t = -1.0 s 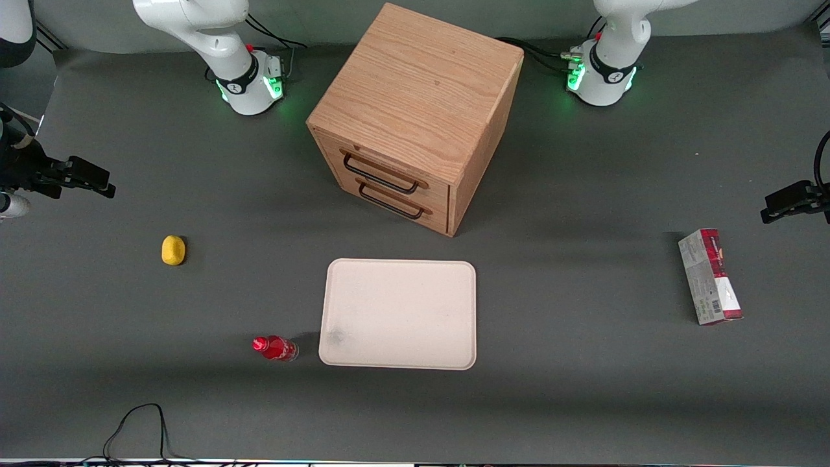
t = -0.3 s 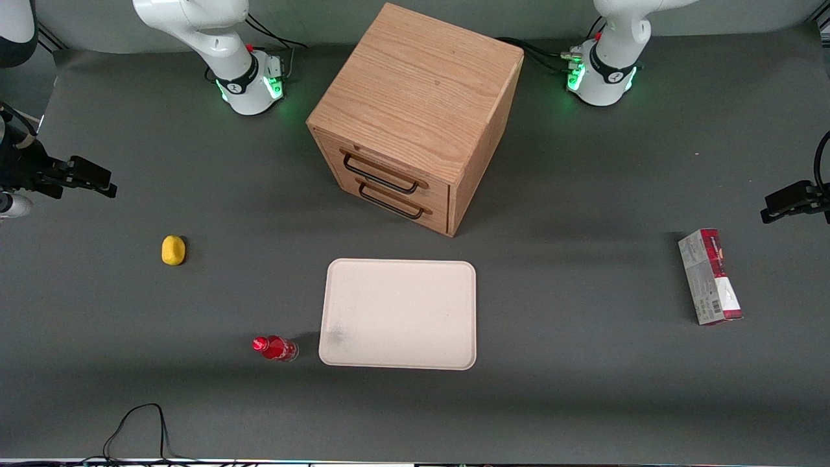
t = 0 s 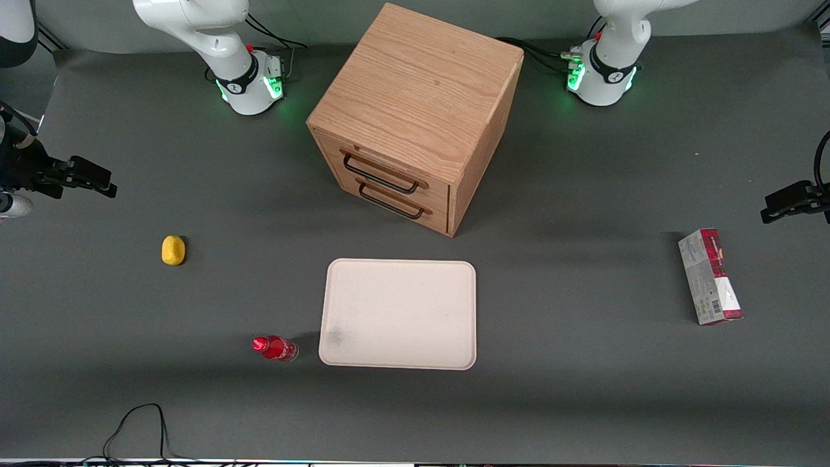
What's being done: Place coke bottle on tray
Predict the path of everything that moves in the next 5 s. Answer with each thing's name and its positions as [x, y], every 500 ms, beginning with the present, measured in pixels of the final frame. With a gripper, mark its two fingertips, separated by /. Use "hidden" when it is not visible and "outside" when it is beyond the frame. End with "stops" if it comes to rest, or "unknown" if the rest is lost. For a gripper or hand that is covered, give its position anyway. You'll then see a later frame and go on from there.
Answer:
red coke bottle: [275, 348] [275, 348] [275, 348] [275, 348] [275, 348] [275, 348] [275, 348] [275, 348] [275, 348] [275, 347] [258, 324]
gripper: [64, 195]/[113, 194] [72, 197]/[121, 196] [124, 205]/[174, 202] [149, 218]/[200, 214] [168, 277]/[220, 270] [187, 316]/[237, 309] [228, 337]/[272, 330] [235, 349]/[276, 342] [243, 349]/[279, 343] [258, 347]/[272, 344] [235, 323]/[250, 320]

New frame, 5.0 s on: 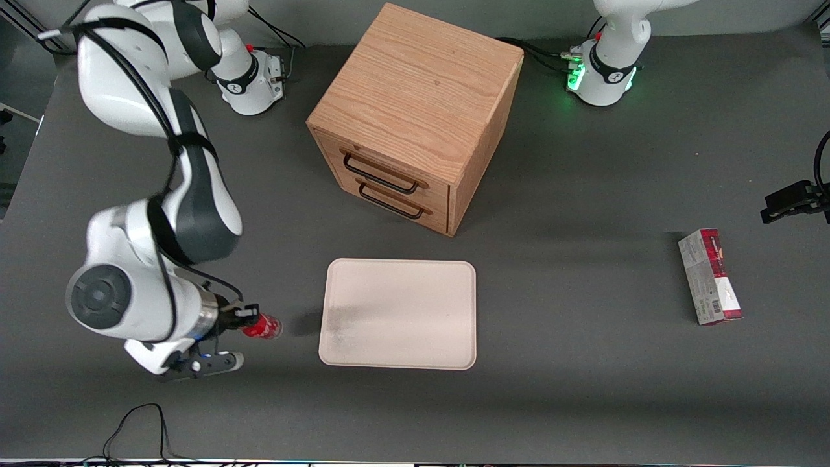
red coke bottle: [259, 326] [219, 276] [235, 260] [292, 263] [319, 297] [333, 320] stops
gripper: [237, 324]/[251, 322] [185, 268]/[203, 265] [205, 251]/[223, 246] [266, 245]/[283, 238] [298, 289]/[313, 283] [319, 319]/[332, 314] [323, 325]/[337, 319] [305, 327]/[345, 312] [259, 276]/[307, 260] [171, 237]/[225, 225] [87, 204]/[137, 202]

